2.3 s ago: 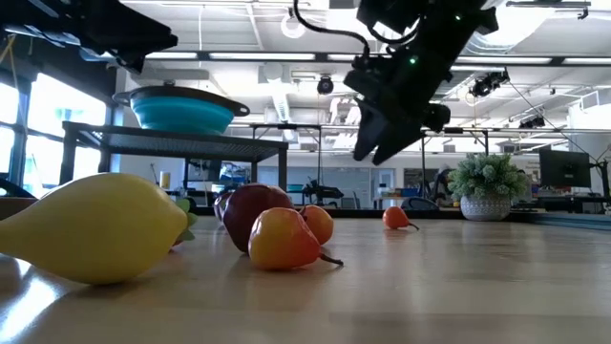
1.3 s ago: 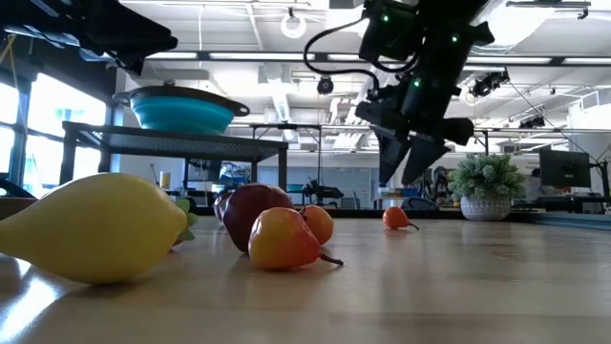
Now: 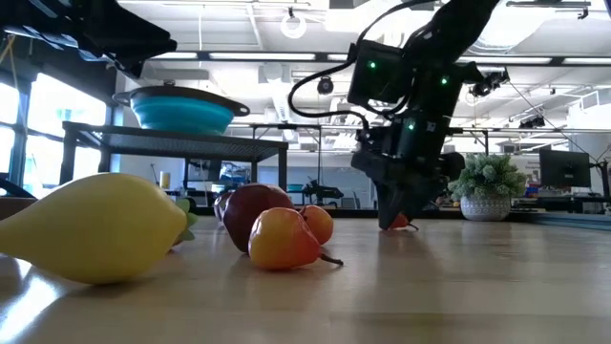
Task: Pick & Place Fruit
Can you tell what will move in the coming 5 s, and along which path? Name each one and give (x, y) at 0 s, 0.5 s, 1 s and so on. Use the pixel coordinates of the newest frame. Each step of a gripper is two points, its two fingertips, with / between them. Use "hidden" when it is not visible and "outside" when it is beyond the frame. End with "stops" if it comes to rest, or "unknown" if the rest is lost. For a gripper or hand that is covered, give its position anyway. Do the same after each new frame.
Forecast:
small red-orange pear: (396, 218) (395, 218) (393, 219) (375, 195) (332, 136) (288, 77) (275, 45) (270, 26) (270, 25) stops
robot's left gripper: (176, 43)/(170, 35) (176, 43)/(170, 35) (176, 43)/(170, 35) (176, 43)/(170, 35) (176, 43)/(170, 35) (176, 42)/(170, 35) (178, 36)/(173, 28) (182, 44)/(175, 33) (204, 33)/(195, 16) (241, 48)/(237, 29) (276, 54)/(274, 37)
robot's right gripper: (384, 229)/(402, 226) (384, 228)/(402, 226) (387, 228)/(398, 226) (368, 218)/(378, 219) (310, 139)/(319, 146) (274, 69)/(280, 80) (263, 10)/(266, 24) (263, 13)/(266, 27) (262, 11)/(265, 26) (262, 4)/(264, 20) (262, 4)/(264, 20)

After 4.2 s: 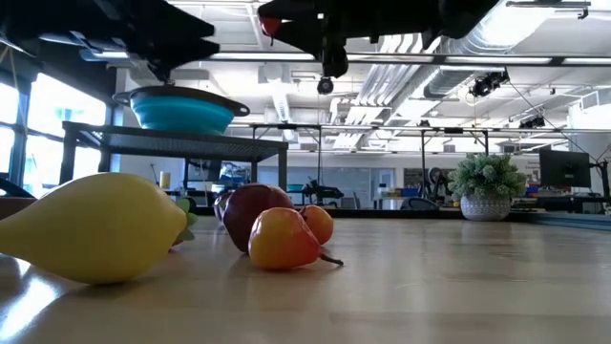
robot's left gripper: (220, 46)/(216, 30) (249, 59)/(247, 42) (286, 54)/(284, 38) (287, 49)/(285, 32) (287, 44)/(285, 32) (287, 39)/(285, 31) (286, 35)/(285, 28) (286, 34)/(285, 29) (285, 36)/(285, 36) (285, 38)/(285, 38) (261, 23)/(261, 23)
robot's right gripper: (262, 9)/(265, 24) (262, 4)/(264, 19) (262, 5)/(264, 19) (262, 6)/(264, 21) (262, 6)/(264, 21) (262, 6)/(264, 22) (262, 7)/(264, 21) (262, 7)/(264, 22) (262, 7)/(264, 23) outside/(268, 24) outside/(314, 16)

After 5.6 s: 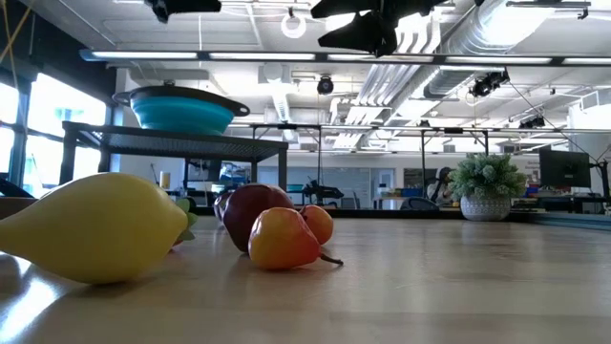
small red-orange pear: hidden (191, 25) (187, 71) hidden hidden hidden hidden hidden hidden hidden hidden
robot's left gripper: (222, 8)/(222, 8) (192, 49)/(192, 49) (184, 91)/(184, 91) (180, 112)/(183, 111) (186, 105)/(188, 104) (200, 64)/(200, 64) (207, 39)/(207, 38) (208, 31)/(208, 30) (166, 8)/(165, 7) (125, 2)/(123, 2) outside

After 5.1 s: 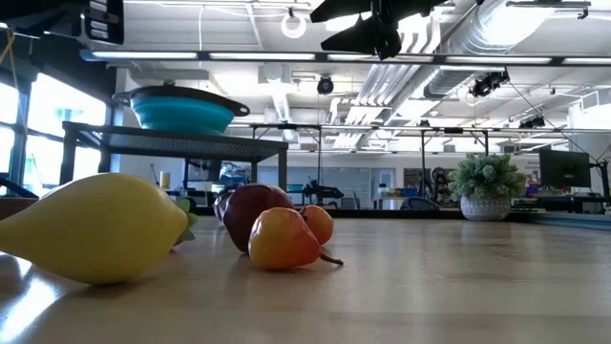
robot's right gripper: (313, 18)/(322, 44) (315, 26)/(325, 50) (314, 19)/(323, 46) outside/(326, 6) outside (285, 17)/(285, 43) (313, 159)/(306, 163) (313, 211)/(306, 205) (323, 233)/(314, 225) (315, 228)/(307, 222) (317, 228)/(310, 223)

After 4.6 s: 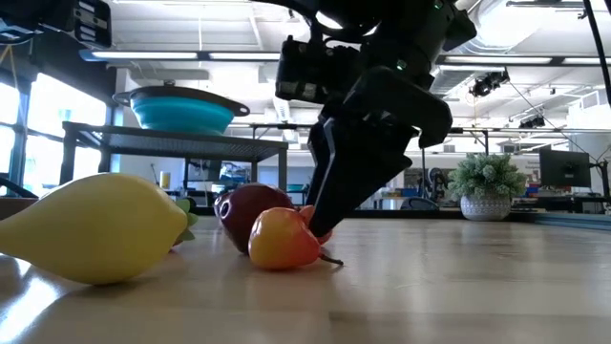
small red-orange pear: (314, 226) (318, 226) (319, 221) (300, 156) (281, 92) (264, 37) (253, 22) stops
dark red apple: (257, 219) (256, 219) (256, 219) (264, 217) (273, 215) (280, 214) stops
robot's left gripper: outside outside outside outside outside (148, 20)/(147, 19) (145, 13)/(144, 12) (156, 24)/(148, 5) (177, 14)/outside (214, 20)/(216, 6) (247, 28)/(256, 22)
robot's right gripper: (315, 228)/(307, 222) (316, 227)/(311, 223) (317, 220)/(312, 218) (325, 127)/(322, 130) (287, 57)/(292, 60) (262, 30)/(270, 34) (250, 12)/(257, 19) stops

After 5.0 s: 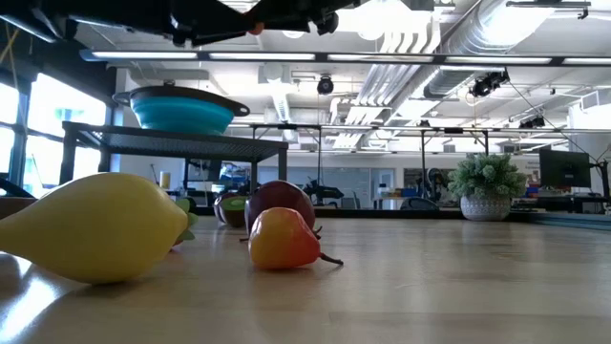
small red-orange pear: (252, 23) (254, 31) (254, 31) (253, 30) (253, 30) (253, 30) (253, 31) (253, 31) (251, 31) (245, 31) (200, 30)
robot's left gripper: (247, 28)/(256, 22) (230, 12)/(237, 2) (226, 18)/(231, 11) (236, 34)/(242, 27) (236, 28)/(241, 20) (238, 20)/(243, 10) (238, 20)/(242, 12) (240, 17)/(240, 17) (240, 18)/(240, 18) (236, 22)/(236, 22) (190, 19)/(190, 19)
robot's right gripper: (251, 16)/(257, 21) (253, 25)/(260, 29) (254, 25)/(260, 30) (252, 23)/(258, 28) (252, 23)/(258, 28) (252, 24)/(258, 29) (253, 24)/(259, 29) (253, 24)/(259, 29) (252, 24)/(259, 29) (272, 35)/(287, 39) (287, 57)/(301, 63)

